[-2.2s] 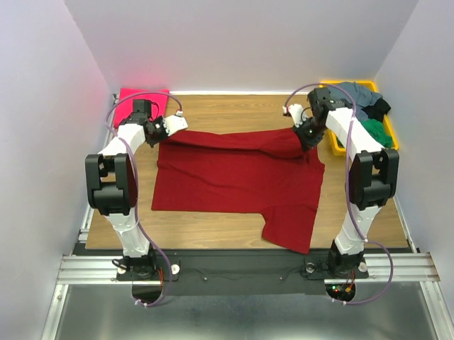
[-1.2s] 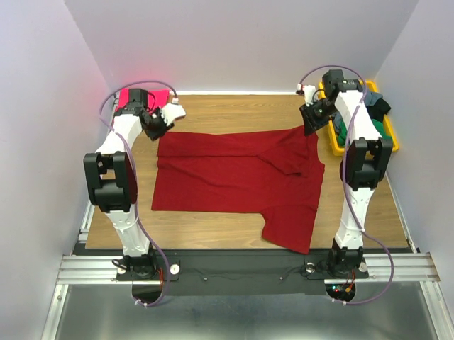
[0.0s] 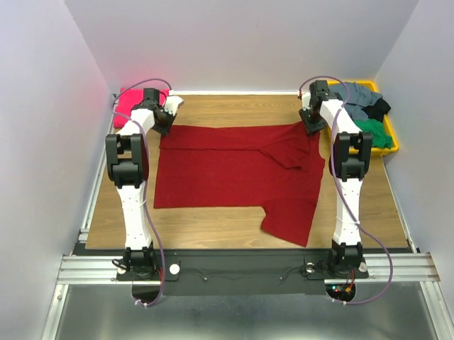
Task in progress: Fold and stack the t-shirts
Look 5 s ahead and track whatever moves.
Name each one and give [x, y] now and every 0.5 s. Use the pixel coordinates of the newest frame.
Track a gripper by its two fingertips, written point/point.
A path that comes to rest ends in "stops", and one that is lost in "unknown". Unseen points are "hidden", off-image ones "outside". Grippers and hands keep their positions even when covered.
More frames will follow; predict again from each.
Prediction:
dark red t-shirt: [245, 174] [245, 169] [245, 169] [245, 169] [245, 169] [245, 169] [245, 168] [245, 168] [245, 167] [245, 165] [242, 160]
robot's left gripper: [167, 132]/[168, 133] [170, 130]/[174, 132] [170, 143]/[174, 147] [164, 183]/[167, 187] [162, 182]/[165, 187] [163, 184]/[165, 189] [167, 189]/[169, 195] [165, 193]/[167, 200] [161, 201]/[161, 203] [159, 195]/[159, 195] [161, 180]/[161, 180]
robot's right gripper: [312, 134]/[316, 133] [303, 134]/[318, 127] [307, 156]/[314, 149] [308, 188]/[314, 182] [312, 188]/[318, 181] [305, 209]/[310, 196] [309, 220]/[311, 210] [311, 213]/[311, 213] [310, 215]/[310, 215] [307, 201]/[307, 201] [308, 179]/[308, 179]

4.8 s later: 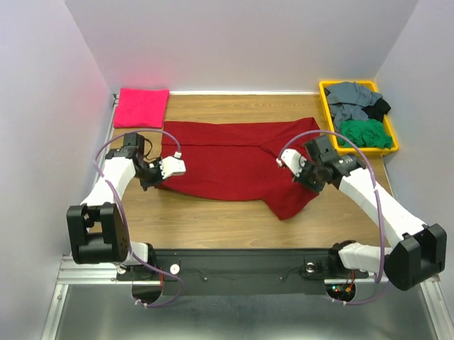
dark red t-shirt: [244, 163] [241, 155] [240, 149] [240, 147] [240, 147] [240, 147] [240, 147] [240, 147] [240, 158] [239, 171] [238, 173]
robot's left gripper: [159, 184]/[159, 184] [160, 168]/[160, 168] [161, 150]/[161, 150] [163, 145]/[163, 145] [167, 142]/[167, 142] [159, 137]/[163, 141] [165, 153]/[169, 156] [165, 167]/[167, 169] [161, 177]/[162, 177] [154, 197]/[158, 202] [214, 162]/[216, 173]
robot's right gripper: [308, 186]/[308, 186] [309, 161]/[309, 161] [305, 141]/[305, 141] [305, 139]/[305, 139] [304, 142]/[304, 142] [306, 143]/[315, 137] [309, 162]/[317, 157] [316, 170]/[316, 170] [320, 183]/[320, 183] [320, 187]/[325, 184] [306, 172]/[313, 170]

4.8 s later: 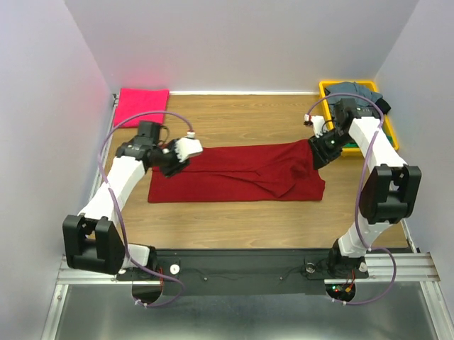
robot's left gripper: [180, 161]/[183, 171] [255, 176]/[255, 187] [280, 190]/[278, 198] [280, 192]/[279, 196] [281, 189]/[281, 189] [278, 171]/[278, 171] [264, 127]/[268, 135] [239, 140]/[244, 148] [187, 164]/[194, 170] [168, 184]/[173, 187] [186, 164]/[191, 171]
robot's right gripper: [314, 169]/[319, 166] [301, 171]/[308, 170] [300, 171]/[303, 171] [301, 171]/[307, 171] [302, 172]/[308, 173] [300, 162]/[309, 162] [305, 153]/[312, 152] [306, 174]/[314, 173] [311, 189]/[314, 189] [319, 190]/[323, 189] [306, 147]/[312, 143]

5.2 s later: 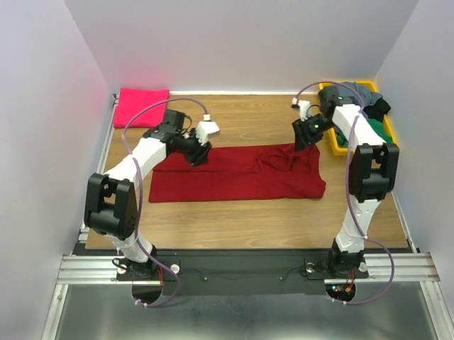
robot's left gripper: [204, 154]/[208, 162] [257, 147]/[261, 155] [264, 146]/[268, 152] [260, 146]/[260, 146] [263, 147]/[266, 152] [267, 147]/[270, 154] [265, 152]/[266, 153] [258, 147]/[258, 147] [254, 142]/[257, 145] [255, 144]/[257, 145] [250, 150]/[253, 153]
robot's right gripper: [295, 151]/[301, 148] [289, 155]/[292, 153] [291, 152]/[291, 152] [290, 147]/[293, 146] [294, 153]/[298, 149] [296, 162]/[299, 154] [294, 158]/[294, 158] [297, 156]/[297, 156] [294, 154]/[298, 152] [293, 152]/[293, 152] [293, 151]/[298, 150]

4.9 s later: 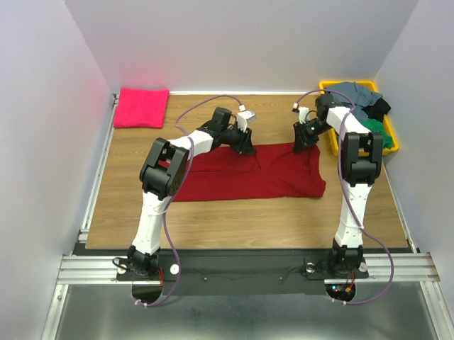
robot's left gripper: [252, 149]/[255, 152] [252, 148]/[256, 151] [256, 146]/[260, 149] [257, 147]/[261, 150] [260, 149]/[260, 149] [260, 148]/[260, 148] [259, 141]/[264, 146] [261, 149]/[265, 152] [263, 149]/[263, 149] [262, 149]/[262, 149] [265, 165]/[265, 165]
robot's right gripper: [295, 152]/[297, 151] [293, 146]/[298, 145] [292, 142]/[296, 142] [294, 142]/[295, 142] [295, 143]/[295, 143] [297, 140]/[297, 140] [297, 143]/[297, 143] [297, 143]/[297, 143] [297, 143]/[297, 143] [300, 147]/[300, 147] [302, 164]/[302, 164]

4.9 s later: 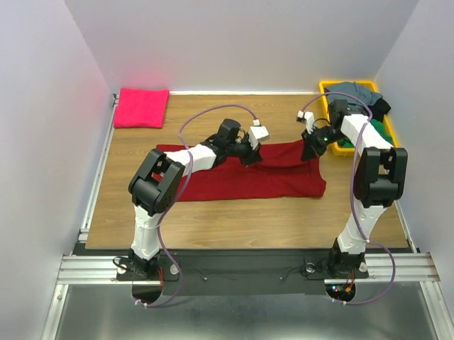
dark red t-shirt: [238, 172] [238, 172] [238, 172] [240, 171] [238, 161] [236, 162] [234, 174] [231, 170] [227, 167] [234, 174] [241, 182]
robot's left gripper: [263, 159]/[263, 159] [265, 175]/[265, 181] [253, 163]/[255, 167] [214, 162]/[217, 163] [195, 149]/[197, 151] [189, 167]/[189, 168] [211, 209]/[211, 212] [201, 182]/[202, 184] [199, 182]/[200, 184] [219, 203]/[219, 205] [231, 207]/[232, 212]
robot's right gripper: [302, 160]/[302, 160] [306, 173]/[308, 169] [301, 172]/[305, 170] [304, 174]/[309, 172] [298, 137]/[304, 134] [298, 133]/[309, 128] [293, 144]/[300, 141] [286, 134]/[289, 133] [271, 123]/[276, 121] [276, 126]/[285, 121] [260, 134]/[265, 133]

